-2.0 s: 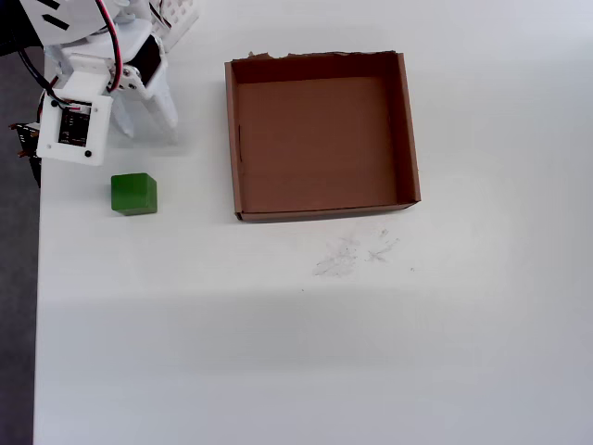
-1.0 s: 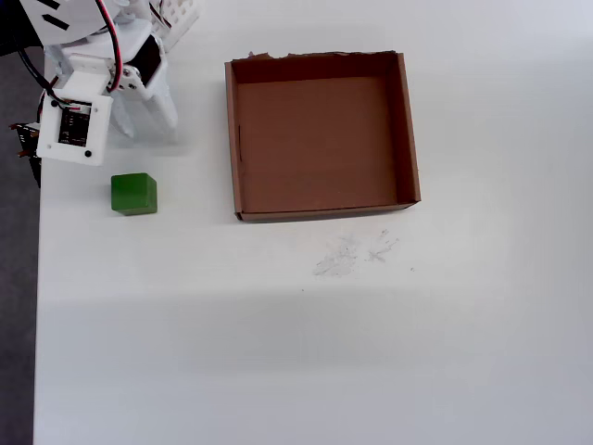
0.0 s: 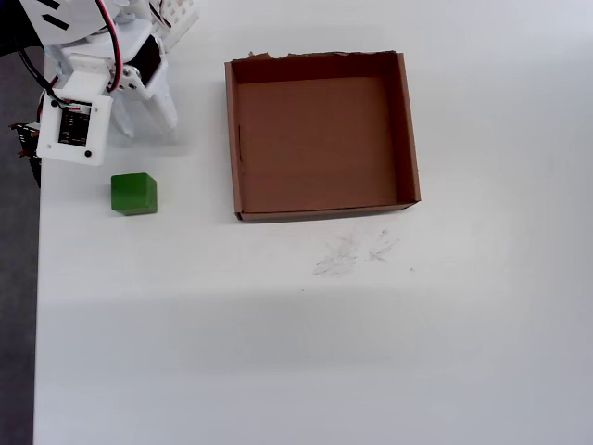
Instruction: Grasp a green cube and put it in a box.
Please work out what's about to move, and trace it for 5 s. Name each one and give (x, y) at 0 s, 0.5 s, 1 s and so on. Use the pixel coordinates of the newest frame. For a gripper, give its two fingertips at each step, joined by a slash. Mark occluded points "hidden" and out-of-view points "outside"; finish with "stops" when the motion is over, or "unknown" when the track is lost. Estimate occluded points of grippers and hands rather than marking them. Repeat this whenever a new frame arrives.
green cube: (134, 194) (134, 194) (134, 194) (134, 194) (134, 194) (134, 194) (134, 194) (134, 191) (142, 190) (192, 187) (280, 154)
gripper: (129, 126)/(145, 128) (129, 126)/(145, 128) (127, 126)/(144, 129) (96, 148)/(131, 154) (83, 212)/(127, 217) (107, 211)/(147, 214) (114, 215)/(139, 216) (118, 213)/(130, 214) (118, 207)/(130, 208) (176, 207)/(188, 208) (268, 162)/(280, 161)

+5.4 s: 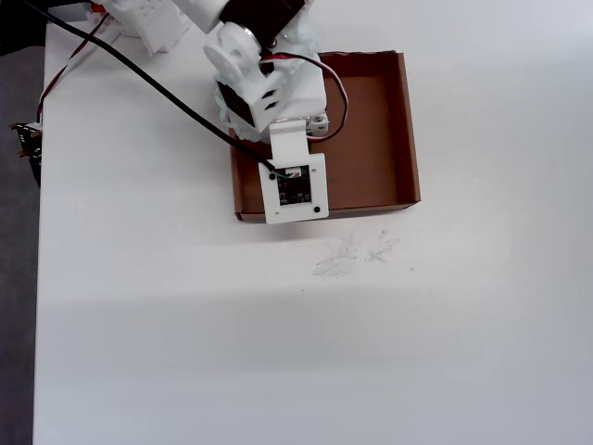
gripper: (275, 142)/(286, 141) (267, 146)/(293, 144) (160, 161)/(177, 161) (133, 145)/(147, 145) (127, 133)/(140, 132) (129, 131)/(142, 130) (128, 131)/(140, 130) (125, 132)/(142, 131) (126, 127)/(141, 133) stops

